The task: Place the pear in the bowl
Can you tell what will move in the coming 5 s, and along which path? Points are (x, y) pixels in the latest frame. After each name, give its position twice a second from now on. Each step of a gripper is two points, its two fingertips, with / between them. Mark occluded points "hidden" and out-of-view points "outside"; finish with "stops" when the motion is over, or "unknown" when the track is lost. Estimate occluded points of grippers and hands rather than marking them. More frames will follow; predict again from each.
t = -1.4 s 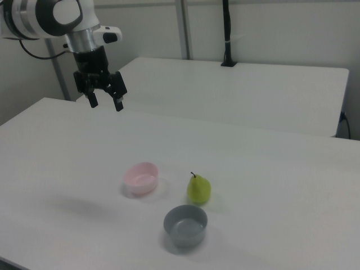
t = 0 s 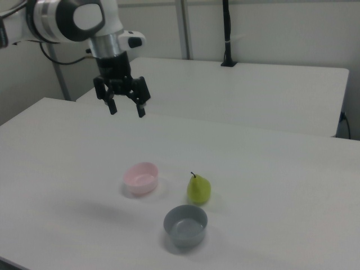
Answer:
green pear: (199, 190) (199, 190) (199, 190) (199, 190) (199, 190) (199, 190) (198, 187) (195, 170) (187, 153) (168, 137) (150, 121)
gripper: (141, 116)/(116, 113) (178, 129)/(151, 126) (197, 138)/(168, 136) (202, 161)/(174, 159) (208, 180)/(181, 177) (210, 190)/(184, 186) (211, 192)/(189, 189) (209, 186)/(188, 184) (203, 151)/(180, 150) (189, 133)/(166, 133) (163, 124)/(142, 125)

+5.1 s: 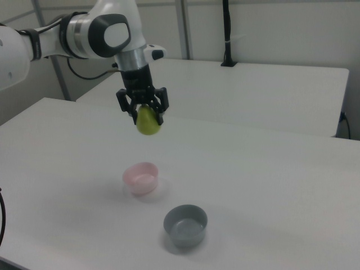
green pear: (148, 120) (125, 119) (119, 127) (128, 145) (138, 162) (138, 167) (139, 170) (140, 173) (141, 176) stops
gripper: (160, 124)/(139, 124) (128, 121)/(108, 121) (126, 129)/(107, 128) (141, 154)/(122, 153) (149, 167)/(130, 165) (149, 171)/(131, 170) (149, 172)/(130, 170) (151, 171)/(129, 168) (147, 146)/(124, 145) (133, 118)/(109, 117) (123, 110)/(99, 107)

